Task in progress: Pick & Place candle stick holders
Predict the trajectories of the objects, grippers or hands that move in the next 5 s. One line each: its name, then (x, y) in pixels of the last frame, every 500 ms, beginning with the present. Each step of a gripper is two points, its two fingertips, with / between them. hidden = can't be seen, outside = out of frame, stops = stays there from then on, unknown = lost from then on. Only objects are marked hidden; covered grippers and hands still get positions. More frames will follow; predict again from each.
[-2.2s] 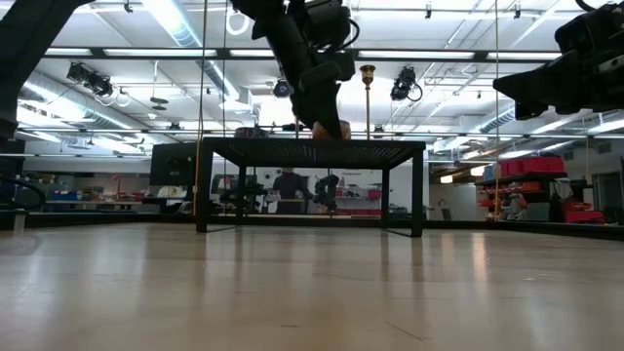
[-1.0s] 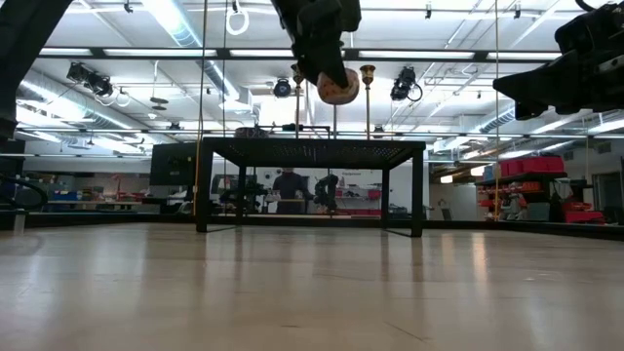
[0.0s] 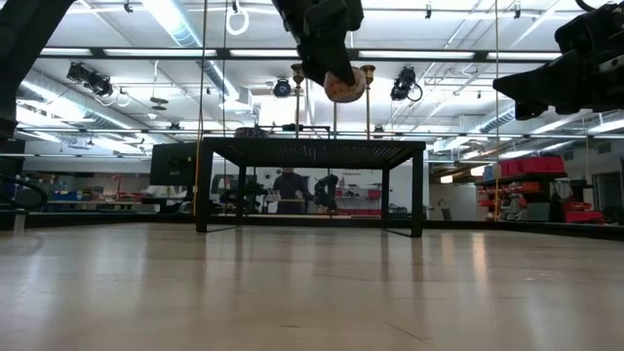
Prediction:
round wooden candle holder: (344, 85) (330, 82) (305, 80) (283, 105) (273, 113) (264, 121) (250, 113) (241, 105) (249, 101) (255, 102) (254, 107)
robot's left gripper: (344, 98)/(351, 86) (349, 76)/(357, 62) (307, 92)/(315, 80) (285, 116)/(290, 110) (263, 128)/(265, 129) (262, 131)/(263, 132) (260, 118)/(261, 117) (240, 115)/(241, 109) (258, 109)/(253, 98) (259, 110)/(255, 102) (259, 118)/(257, 111)

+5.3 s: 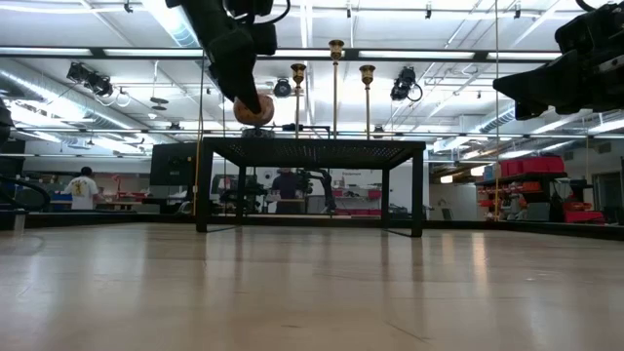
round wooden candle holder: (253, 109) (241, 113) (247, 118) (246, 123) (245, 128) (244, 130) stops
robot's left gripper: (257, 119)/(258, 112) (235, 126)/(255, 114) (237, 131)/(265, 118) (234, 138)/(263, 128) (233, 139)/(265, 128) (228, 136)/(259, 126) (236, 118)/(265, 107) (274, 89)/(293, 74) (271, 95)/(282, 88) (234, 91)/(238, 87) (214, 91)/(215, 90)

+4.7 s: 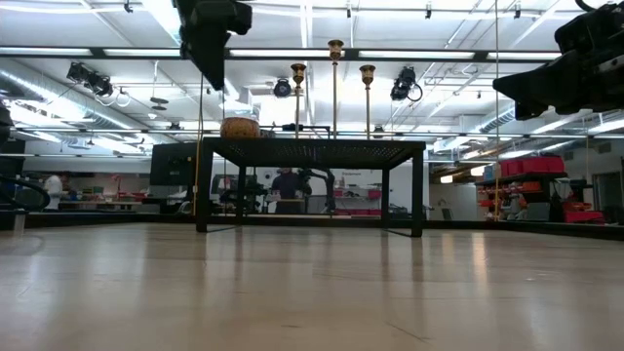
robot's left gripper: (219, 89)/(222, 87) (210, 94)/(210, 93) (212, 110)/(212, 110) (217, 129)/(217, 129) (228, 129)/(228, 129) (217, 130)/(217, 130) (231, 127)/(231, 127) (237, 134)/(237, 134) (253, 148)/(253, 148) (256, 149)/(256, 149) (261, 145)/(261, 145)

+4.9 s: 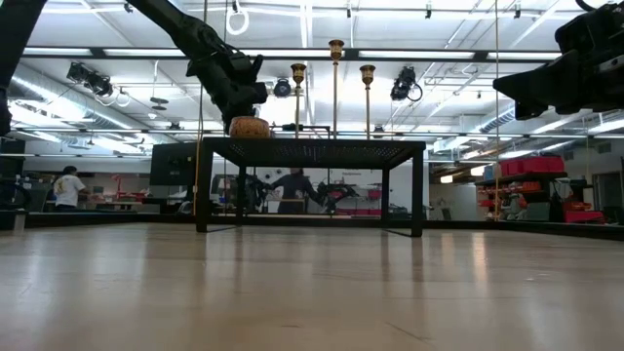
robot's left gripper: (261, 145)/(261, 145) (261, 144)/(261, 144) (257, 147)/(257, 147) (267, 127)/(267, 127) (286, 115)/(286, 114) (290, 113)/(292, 107) (299, 104)/(300, 98) (304, 99)/(306, 93) (305, 97)/(307, 92) (305, 96)/(306, 94) (308, 93)/(309, 91)

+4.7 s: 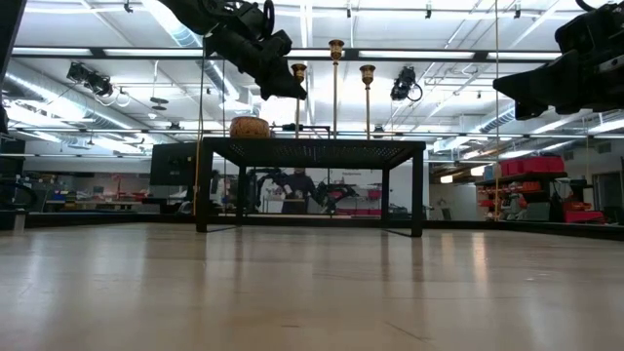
brass candlestick holder: (297, 107) (300, 104) (297, 91) (300, 82) (319, 56) (328, 46) (354, 58) (369, 70) (375, 82) (375, 87) (380, 83)
robot's left gripper: (306, 96)/(306, 94) (308, 90)/(308, 89) (305, 73)/(306, 71) (310, 63)/(310, 60) (323, 33)/(322, 30) (336, 19)/(336, 17) (361, 34)/(361, 32) (373, 50)/(373, 48) (381, 67)/(382, 66) (379, 70)/(380, 69) (385, 61)/(386, 60)

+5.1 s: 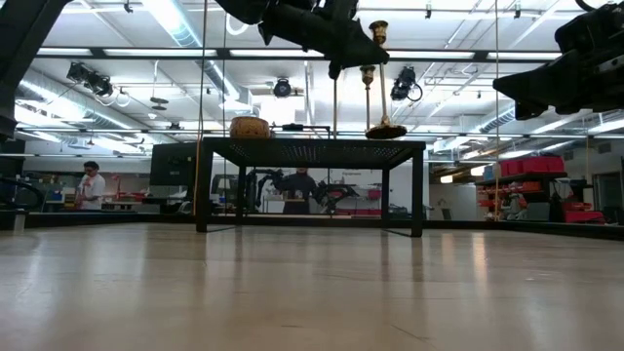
brass candlestick holder: (382, 81) (385, 80) (386, 81) (389, 84) (390, 86) (388, 87) (384, 91) (379, 95) (376, 98) stops
robot's left gripper: (387, 60)/(388, 58) (391, 57)/(392, 56) (392, 59)/(393, 57) (396, 67)/(397, 65) (396, 68)/(397, 66) (395, 70)/(396, 68) (390, 76)/(392, 74) (383, 83)/(385, 81) (381, 84)/(383, 83) stops

